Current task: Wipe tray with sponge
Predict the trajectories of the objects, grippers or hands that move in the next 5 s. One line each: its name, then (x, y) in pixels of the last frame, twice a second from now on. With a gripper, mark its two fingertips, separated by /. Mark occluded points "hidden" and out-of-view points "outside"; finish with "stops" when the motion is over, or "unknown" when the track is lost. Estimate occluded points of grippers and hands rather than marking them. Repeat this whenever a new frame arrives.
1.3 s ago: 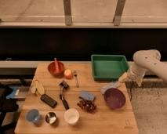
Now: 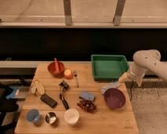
blue sponge: (87, 96) (87, 96) (87, 96) (87, 96) (87, 96) (87, 96) (87, 96) (88, 96) (89, 96) (90, 96) (90, 93)
robot's right gripper: (121, 81)/(140, 85) (121, 82)/(139, 84) (114, 81)/(131, 82) (101, 86)/(117, 81) (89, 89)/(102, 80) (88, 89)/(101, 80) (84, 95)/(96, 86) (83, 98)/(95, 90) (81, 98)/(94, 90) (84, 97)/(90, 93) (87, 93)/(89, 91)

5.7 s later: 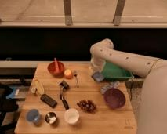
blue sponge: (97, 76) (103, 70) (107, 68) (107, 67) (111, 67) (114, 71) (115, 72) (115, 71) (114, 70) (109, 70) (108, 72)
robot's right gripper: (94, 74)/(96, 73) (104, 65)/(107, 64) (104, 65)/(107, 65) (106, 64)/(108, 64) (109, 63)/(111, 63) (115, 68)/(117, 68) (115, 69)/(117, 69) (115, 68)/(117, 69) (114, 67)/(116, 67) (108, 66)/(110, 66) (106, 70)/(108, 70)

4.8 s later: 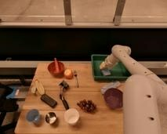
blue sponge: (106, 71) (110, 73) (112, 68) (112, 66) (108, 69) (110, 69) (114, 68) (113, 68) (109, 67) (113, 71) (118, 70)
robot's right gripper: (105, 68)/(106, 68) (109, 70)/(111, 70) (112, 64)/(114, 64) (112, 62)/(114, 62) (107, 66)/(108, 66) (106, 66)/(108, 65) (112, 65)/(114, 64) (115, 64)/(117, 63) (108, 63)/(110, 63) (111, 67)/(113, 66) (117, 66)/(119, 66)

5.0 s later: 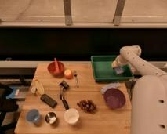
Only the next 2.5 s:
blue sponge: (118, 70) (116, 71) (114, 72) stops
robot's right gripper: (117, 66)/(119, 66) (111, 64)/(113, 63) (110, 68)/(112, 68) (117, 66)/(119, 65) (113, 63)/(115, 63) (113, 70)/(114, 69)

